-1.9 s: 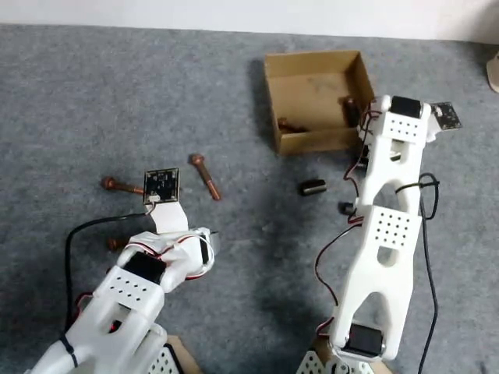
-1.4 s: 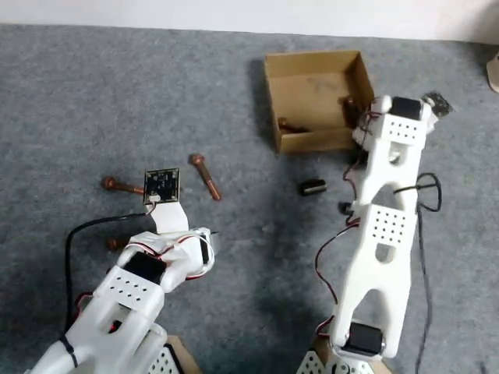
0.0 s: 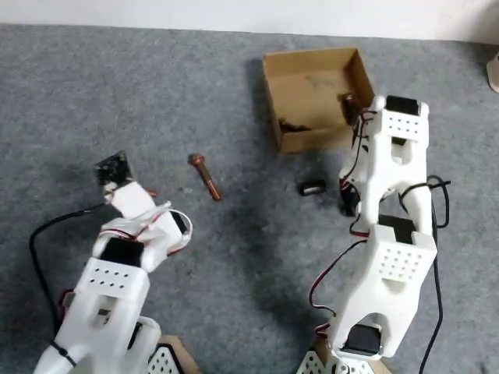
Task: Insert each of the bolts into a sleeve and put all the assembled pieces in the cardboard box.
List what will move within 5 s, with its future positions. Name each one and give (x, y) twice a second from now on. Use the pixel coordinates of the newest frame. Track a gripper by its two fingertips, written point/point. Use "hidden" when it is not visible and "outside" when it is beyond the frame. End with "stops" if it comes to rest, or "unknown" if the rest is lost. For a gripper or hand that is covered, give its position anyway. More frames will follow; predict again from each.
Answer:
copper bolt: (206, 176) (206, 176) (206, 176) (206, 176) (206, 176) (208, 175) (211, 175) (206, 166) (202, 158) (206, 147) (230, 135)
left gripper: (165, 215)/(172, 204) (155, 213)/(161, 203) (160, 204)/(168, 195) (178, 189)/(193, 179) (191, 182)/(211, 170) (198, 178)/(215, 169) (206, 175)/(216, 170) (201, 165)/(211, 161) (196, 155)/(206, 151) (200, 143)/(210, 140) (224, 128)/(234, 127)
right gripper: (384, 175)/(373, 191) (369, 179)/(356, 190) (362, 181)/(349, 191) (360, 193)/(345, 199) (359, 198)/(344, 203) (354, 197)/(339, 203) (348, 196)/(333, 202) (341, 202)/(326, 206) (335, 208)/(319, 210) (320, 207)/(304, 210) (302, 192)/(286, 197)

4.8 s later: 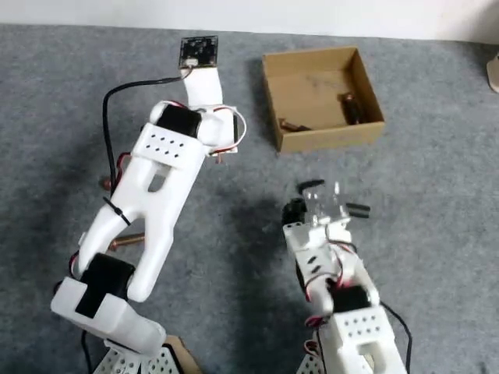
copper bolt: (216, 139) (251, 129) (264, 138) (277, 146) (279, 149) (278, 150) (277, 155) (271, 165) (274, 178) (284, 187) (293, 184)
dark metal sleeve: (296, 210) (292, 189) (289, 192) (287, 195) (283, 197) (279, 198) (278, 197) (275, 196) (277, 195) (283, 194) (292, 192)
left gripper: (211, 132)/(221, 131) (244, 121)/(255, 121) (258, 136)/(269, 136) (272, 151)/(283, 151) (274, 155)/(285, 156) (273, 156)/(284, 157) (272, 162)/(283, 163) (266, 174)/(279, 175) (254, 182)/(286, 189) (246, 186)/(297, 196) (252, 190)/(282, 193)
right gripper: (303, 202)/(288, 206) (300, 176)/(284, 182) (297, 180)/(281, 185) (295, 183)/(279, 189) (291, 185)/(276, 191) (288, 187)/(272, 193) (286, 187)/(271, 193) (282, 186)/(267, 193) (284, 184)/(268, 190) (292, 182)/(274, 187) (301, 181)/(283, 185)

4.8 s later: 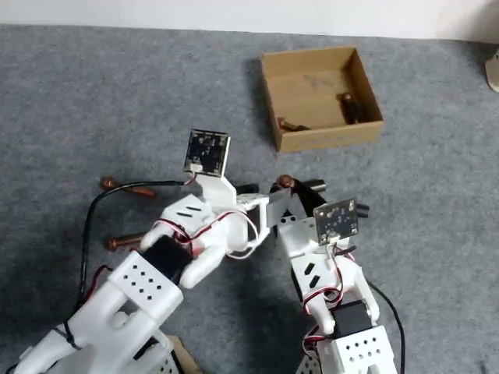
copper bolt: (285, 186) (305, 182) (320, 178) hidden hidden hidden hidden hidden (325, 116) stops
dark metal sleeve: (284, 193) (303, 189) (319, 186) hidden hidden hidden hidden hidden (325, 115) stops
left gripper: (257, 187)/(291, 192) (243, 195)/(268, 196) (230, 201)/(249, 198) (220, 200)/(245, 192) (214, 199)/(243, 189) stops
right gripper: (293, 182)/(275, 187) (313, 181)/(295, 183) (330, 174)/(312, 173) (337, 143)/(321, 142) (344, 110)/(329, 109) (344, 109)/(329, 108) (345, 114)/(325, 112) (352, 118)/(332, 112) (354, 127)/(335, 121) (348, 144)/(328, 145) (338, 160)/(320, 168)

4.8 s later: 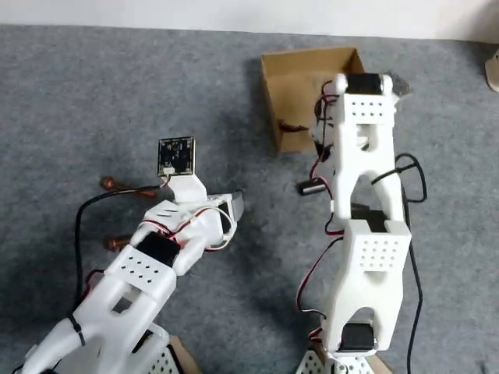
left gripper: (214, 201)/(242, 192) (214, 201)/(242, 192) (214, 201)/(242, 192) (208, 200)/(235, 189) (193, 197)/(217, 183) (172, 196)/(193, 179) (129, 204)/(140, 184) (114, 198)/(124, 177) (111, 196)/(121, 174) (108, 196)/(118, 172) (107, 195)/(117, 173)
right gripper: (342, 154)/(323, 160) (331, 168)/(315, 179) (323, 176)/(309, 192) (320, 177)/(307, 193) stops

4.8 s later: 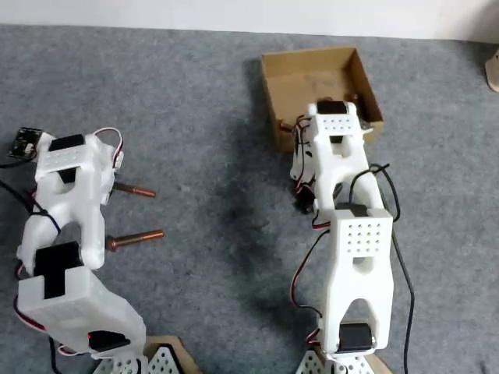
copper bolt: (128, 188) (127, 190) (126, 192) (126, 195) (139, 180) (154, 151) (175, 141) (203, 146) (231, 151) (254, 157) (260, 165)
dark metal sleeve: hidden hidden hidden hidden hidden hidden (299, 181) (291, 189) (283, 198) (276, 205) (273, 208)
left gripper: (106, 196)/(116, 171) (108, 195)/(117, 176) (111, 195)/(119, 181) (113, 195)/(120, 185) (130, 175)/(141, 169) (145, 141)/(155, 136) (165, 128)/(176, 123) (192, 132)/(204, 128) (220, 136)/(233, 133) (244, 141)/(257, 138) (250, 150)/(264, 148)
right gripper: (318, 179)/(309, 196) (320, 175)/(310, 190) (322, 171)/(310, 183) (324, 168)/(311, 176) (325, 165)/(311, 172) (320, 169)/(304, 174) (308, 179)/(291, 184) (299, 184)/(282, 190) (290, 189)/(274, 196) (282, 193)/(266, 202) (279, 195)/(264, 204)

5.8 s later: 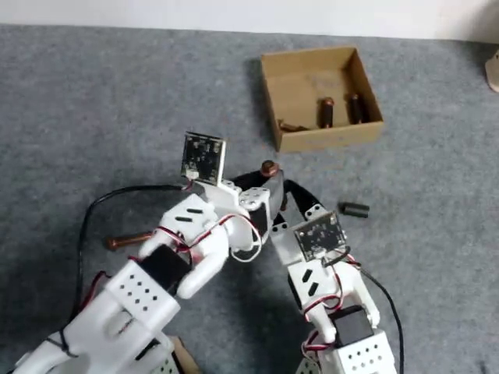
copper bolt: (275, 185) (281, 190) (293, 197) (301, 210) (303, 222) (306, 221) (311, 207) (316, 167) (319, 143) hidden hidden
dark metal sleeve: (280, 195) (282, 197) (291, 204) (300, 218) (302, 229) (305, 228) (309, 228) hidden hidden hidden hidden
left gripper: (264, 175)/(280, 172) (248, 190)/(293, 193) (220, 199)/(281, 194) (198, 200)/(256, 182) (189, 201)/(246, 182) (186, 199)/(241, 180) (186, 199)/(241, 180) (188, 201)/(242, 181) stops
right gripper: (288, 183)/(272, 191) (291, 187)/(273, 193) (302, 195)/(283, 200) (310, 211)/(292, 214) (312, 223)/(293, 225) (315, 221)/(296, 223) (321, 204)/(302, 204) (325, 161)/(309, 161) (327, 130)/(312, 130) (326, 118)/(310, 117) (324, 110)/(309, 110)

